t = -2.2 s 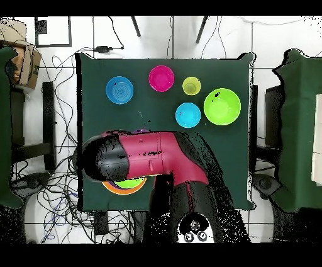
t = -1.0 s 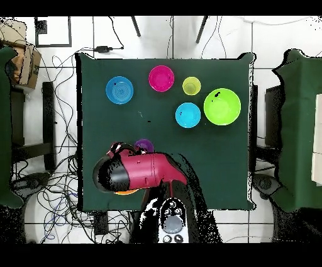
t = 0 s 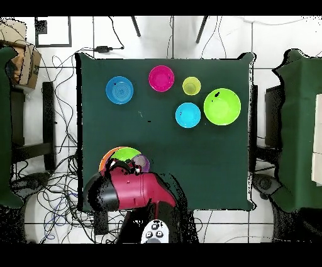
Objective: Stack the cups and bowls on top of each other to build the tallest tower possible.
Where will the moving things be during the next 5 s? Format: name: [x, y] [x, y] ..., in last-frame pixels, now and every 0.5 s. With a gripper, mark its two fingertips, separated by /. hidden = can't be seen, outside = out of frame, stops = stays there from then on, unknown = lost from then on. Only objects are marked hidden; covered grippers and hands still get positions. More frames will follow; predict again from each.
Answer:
purple translucent cup: [140, 164] [133, 165] [129, 165] [133, 164] [128, 160] [128, 162] [128, 162] hidden [128, 162] stops
gripper: [133, 160]/[133, 160] [124, 162]/[124, 162] [121, 162]/[121, 162] [117, 164]/[127, 168] [120, 166]/[130, 170] [121, 166]/[131, 170] [129, 153]/[139, 158] [152, 126]/[162, 132] [187, 87]/[197, 94] [206, 66]/[214, 74] [207, 59]/[216, 67]

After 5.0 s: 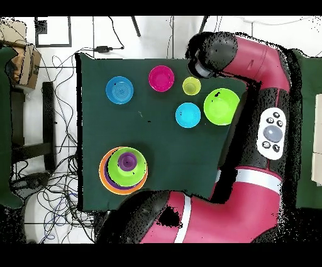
gripper: [207, 59]/[216, 67] [207, 58]/[216, 66] [208, 56]/[216, 64] [209, 50]/[217, 57] [208, 48]/[216, 55] [208, 48]/[216, 55] [209, 48]/[218, 56] [207, 54]/[216, 62] [203, 61]/[212, 68] [201, 69]/[209, 76] [203, 79]/[211, 86]

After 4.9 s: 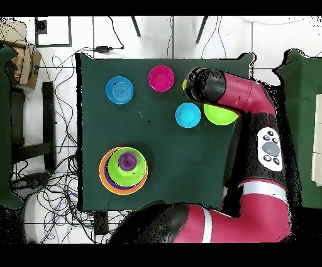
gripper: [202, 78]/[210, 84] [205, 84]/[213, 90] [206, 85]/[206, 85] [202, 83]/[202, 83] [196, 79]/[204, 85] [197, 80]/[205, 86] [204, 87]/[212, 93] [210, 90]/[218, 96] [207, 91]/[215, 97] [205, 91]/[213, 97] [206, 92]/[206, 92]

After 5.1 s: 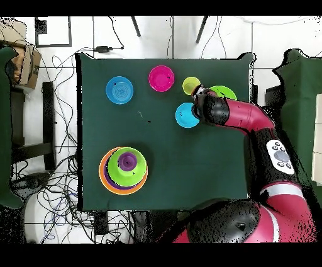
gripper: [206, 92]/[206, 92] [204, 91]/[204, 91] [201, 89]/[201, 89] [198, 84]/[204, 87] [202, 84]/[202, 84] [202, 81]/[203, 82] [201, 65]/[209, 71] [208, 70]/[216, 76] [218, 75]/[226, 81] [225, 70]/[233, 76] [228, 70]/[236, 77]

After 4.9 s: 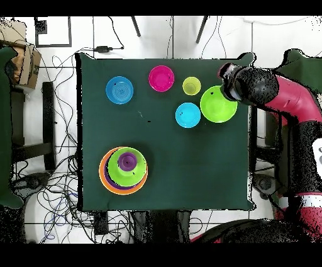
gripper: [227, 70]/[236, 76] [228, 75]/[236, 81] [224, 79]/[232, 85] [221, 81]/[229, 87] [215, 87]/[223, 92] [214, 95]/[222, 101] [226, 98]/[233, 104] [230, 100]/[238, 106] [223, 100]/[231, 106] [219, 105]/[225, 110] [224, 107]/[231, 113]

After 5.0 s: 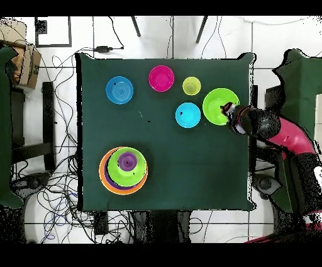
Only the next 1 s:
gripper: [224, 107]/[231, 113] [229, 104]/[236, 109] [231, 102]/[239, 107]

